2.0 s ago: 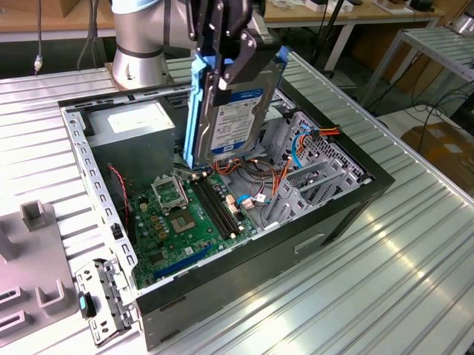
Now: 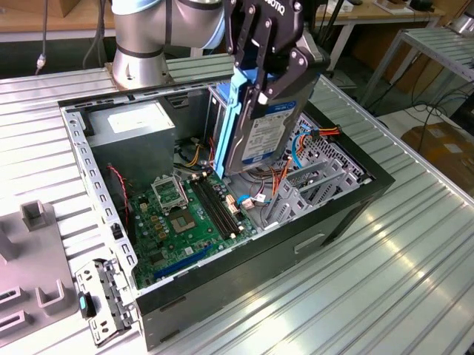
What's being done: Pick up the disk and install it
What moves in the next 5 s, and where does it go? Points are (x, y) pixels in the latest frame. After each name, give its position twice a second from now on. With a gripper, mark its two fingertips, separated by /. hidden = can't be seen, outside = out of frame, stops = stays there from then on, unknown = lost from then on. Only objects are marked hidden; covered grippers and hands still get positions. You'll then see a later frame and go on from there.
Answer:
hard disk in blue caddy: (263, 121) (269, 125) (274, 129) (281, 131) (288, 129) (296, 128) (302, 126) (304, 126) (304, 126) (308, 126) (314, 127)
gripper: (245, 100)/(258, 115) (251, 107)/(265, 122) (257, 112)/(271, 127) (267, 110)/(280, 125) (276, 108)/(289, 122) (285, 106)/(298, 120) (292, 104)/(305, 118) (293, 104)/(307, 118) (293, 104)/(307, 118) (297, 103)/(310, 117) (302, 105)/(315, 119)

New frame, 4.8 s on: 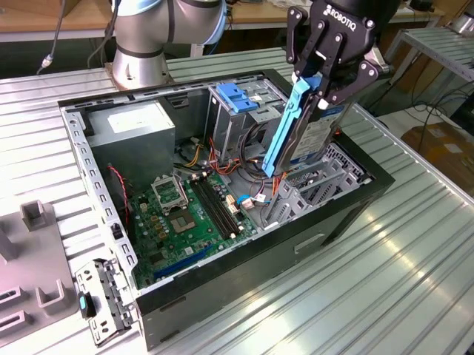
hard disk in blue caddy: (310, 126) (319, 128) (326, 130) (330, 135) (331, 136) (332, 137) (332, 138) (333, 139) (332, 140) stops
gripper: (300, 104)/(313, 118) (307, 106)/(321, 119) (317, 107)/(330, 120) (322, 111)/(335, 124) (323, 113)/(336, 126) (323, 115)/(336, 127) (324, 116)/(337, 129) (324, 117)/(338, 130) stops

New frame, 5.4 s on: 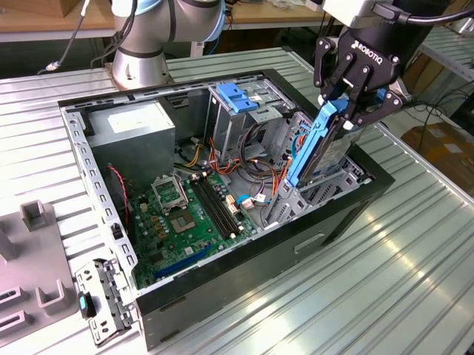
hard disk in blue caddy: (332, 143) (331, 145) (329, 147) (329, 148) (327, 150) (325, 152) (324, 155) (323, 157) (322, 159) stops
gripper: (324, 122)/(337, 135) (323, 123)/(336, 136) (322, 125)/(335, 137) (322, 125)/(335, 138) (321, 128)/(334, 140) (319, 131)/(331, 144) (317, 134)/(329, 146) (315, 136)/(327, 149) (314, 138)/(326, 151) (313, 140)/(325, 152) (312, 141)/(323, 154)

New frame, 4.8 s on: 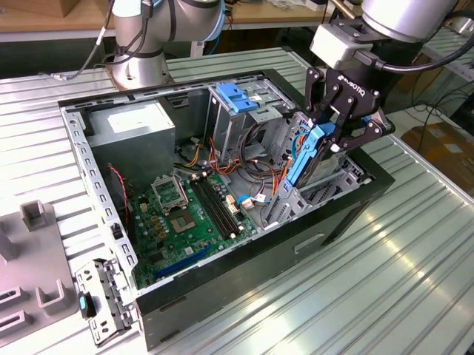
hard disk in blue caddy: (321, 161) (320, 162) (319, 163) (319, 164) (318, 165) (317, 166) (317, 166) (310, 178) (303, 190) stops
gripper: (312, 141)/(324, 154) (311, 142)/(323, 155) (311, 143)/(322, 156) (311, 143)/(322, 156) (310, 145)/(321, 157) (309, 146)/(320, 159) (309, 146)/(320, 159) (309, 146)/(320, 159) (308, 144)/(322, 160) (308, 146)/(320, 160) (313, 152)/(315, 154)

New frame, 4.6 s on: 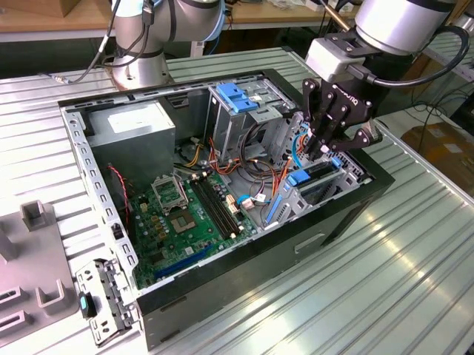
gripper: (310, 148)/(319, 158) (314, 152)/(314, 153) (314, 153)/(314, 153) (314, 153)/(314, 153) (314, 153)/(314, 153) (315, 152)/(316, 153) (317, 152)/(318, 152) (318, 152)/(318, 152) (319, 152)/(319, 152) (331, 147)/(331, 147) (340, 142)/(340, 142)

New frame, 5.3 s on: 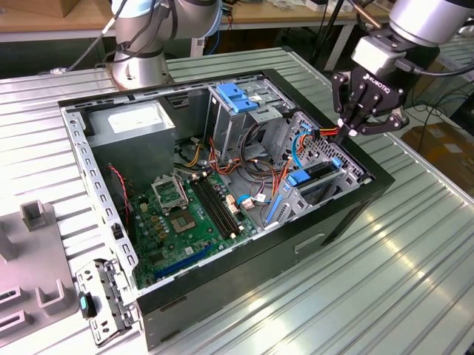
gripper: (341, 139)/(342, 139) (340, 136)/(341, 137) (340, 136)/(341, 137) (341, 133)/(341, 133) (342, 130)/(343, 130) (344, 126)/(344, 127) (343, 124)/(345, 125) (339, 121)/(348, 126) stops

